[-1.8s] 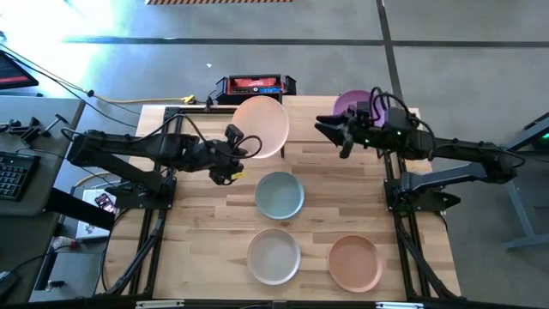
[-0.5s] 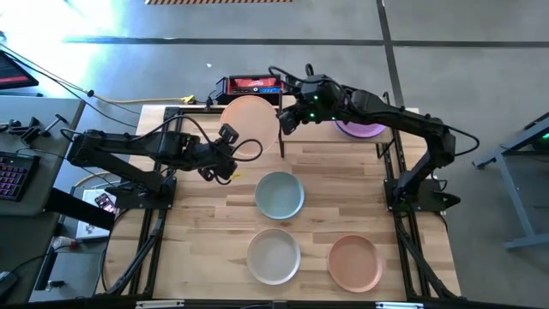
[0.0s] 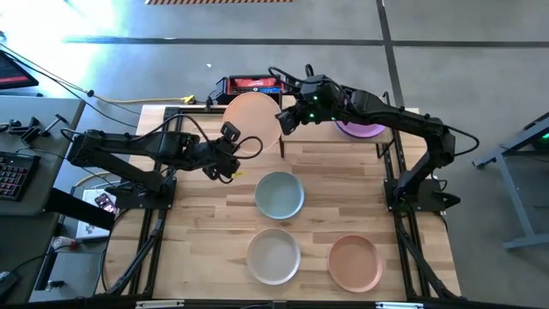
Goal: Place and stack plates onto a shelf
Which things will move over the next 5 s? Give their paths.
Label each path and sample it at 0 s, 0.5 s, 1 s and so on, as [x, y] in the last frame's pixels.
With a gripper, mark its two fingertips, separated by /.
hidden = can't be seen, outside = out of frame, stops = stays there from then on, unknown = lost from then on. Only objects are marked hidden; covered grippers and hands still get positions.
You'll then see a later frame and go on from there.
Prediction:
pale peach plate: [252, 122] [252, 121] [256, 119] [264, 112] [293, 100] [308, 109] [307, 117] stops
robot's left gripper: [239, 146]/[239, 147] [241, 146]/[241, 146] [242, 145]/[241, 149] [245, 135]/[245, 143] stops
robot's right gripper: [277, 116]/[282, 112] [280, 112]/[280, 112] [282, 112]/[282, 112] [291, 102]/[291, 102] [317, 92]/[317, 92] [330, 99]/[330, 99] [326, 106]/[326, 106] stops

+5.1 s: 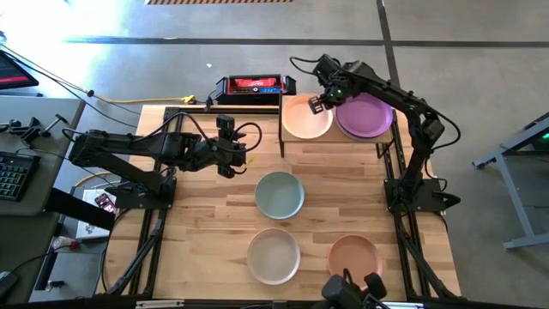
blue-green plate: [280, 195] [280, 195] [280, 195] [280, 195] [280, 195] [280, 195] [279, 195] [276, 190] [265, 175] [250, 152] [250, 133]
robot's left gripper: [245, 135]/[245, 143] [245, 137]/[246, 146] [247, 161]/[245, 169] [255, 175]/[252, 182] [257, 186]/[252, 191] [259, 195]/[253, 199] [257, 197]/[252, 201] [256, 199]/[255, 199] [246, 194]/[246, 194] [235, 172]/[235, 172] [233, 150]/[233, 150]
robot's right gripper: [327, 105]/[328, 105] [323, 106]/[327, 105] [315, 125]/[318, 123] [308, 137]/[311, 134] [308, 138]/[310, 134] [308, 138]/[310, 134] [308, 138]/[310, 134] [308, 136]/[310, 132] [309, 133]/[311, 129] [309, 130]/[311, 126] [295, 108]/[300, 101]

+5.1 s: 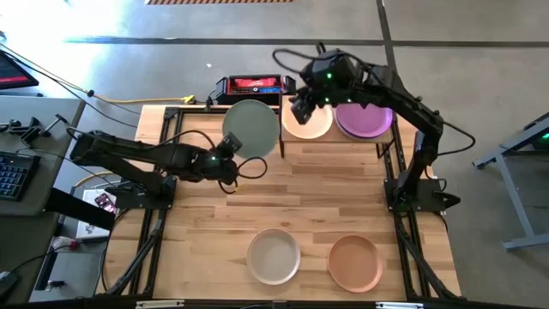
blue-green plate: [250, 129] [250, 124] [253, 119] [256, 117] [256, 120] [257, 122] [264, 113] [289, 96] [305, 98] [313, 102] [322, 99]
robot's left gripper: [233, 147]/[233, 148] [230, 138]/[230, 138] [233, 138]/[233, 138] [239, 135]/[239, 136] [242, 139]/[241, 140] [244, 141]/[243, 146] [239, 131]/[239, 138] [240, 134]/[241, 142] stops
robot's right gripper: [291, 100]/[297, 94] [284, 102]/[290, 96] [276, 111]/[282, 105] [278, 109]/[279, 108] [279, 109]/[279, 109] [279, 110]/[279, 110] [285, 102]/[285, 102] [309, 81]/[309, 81] [326, 90]/[326, 90] [338, 87]/[338, 87] [348, 89]/[348, 89]

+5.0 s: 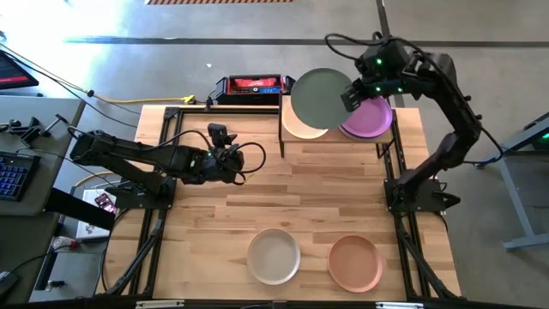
blue-green plate: [322, 99] [314, 113] [310, 104] [309, 105] [308, 110] [309, 108] [309, 109] [308, 112] stops
robot's right gripper: [348, 89]/[348, 89] [338, 109]/[339, 109] [331, 103]/[331, 103] [333, 108]/[333, 108] [330, 111]/[330, 111] [330, 110]/[331, 111] [330, 109]/[334, 109] [326, 112]/[330, 112] [326, 116]/[331, 116] [330, 120]/[335, 121] [329, 125]/[334, 125]

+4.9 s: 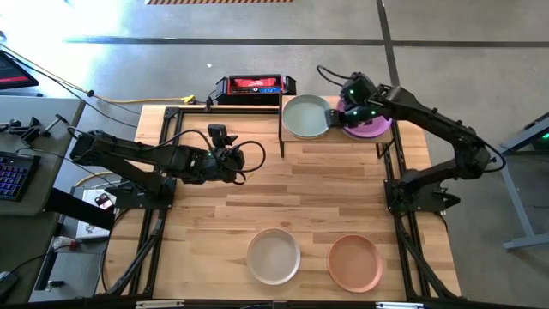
terracotta pink plate: [355, 264] [355, 264] [355, 264] [355, 264] [355, 264] [355, 264] [355, 264] [355, 263] [355, 259] [340, 245] [326, 230]
robot's right gripper: [329, 125]/[334, 124] [324, 130]/[329, 129] [324, 130]/[329, 129] [329, 169]/[333, 166] [339, 207]/[341, 201] [348, 234]/[348, 228] [350, 240]/[351, 234] [351, 238]/[352, 232] [352, 234]/[353, 232] [344, 234]/[344, 234] [336, 219]/[336, 219]

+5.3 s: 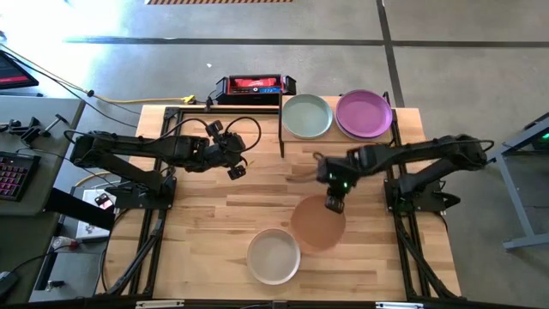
terracotta pink plate: [318, 222] [304, 166] [306, 112] [306, 112] [308, 113] [307, 114] [307, 117] [307, 120] [307, 122] [307, 116] [307, 116]
robot's right gripper: [328, 199]/[328, 199] [319, 147]/[319, 147] [329, 106]/[329, 106] [329, 109]/[329, 109] [330, 108]/[330, 108] [329, 109]/[329, 109] [328, 107]/[328, 107] [324, 109]/[328, 110] [328, 106]/[332, 107] [323, 122]/[326, 122] [310, 135]/[313, 133]

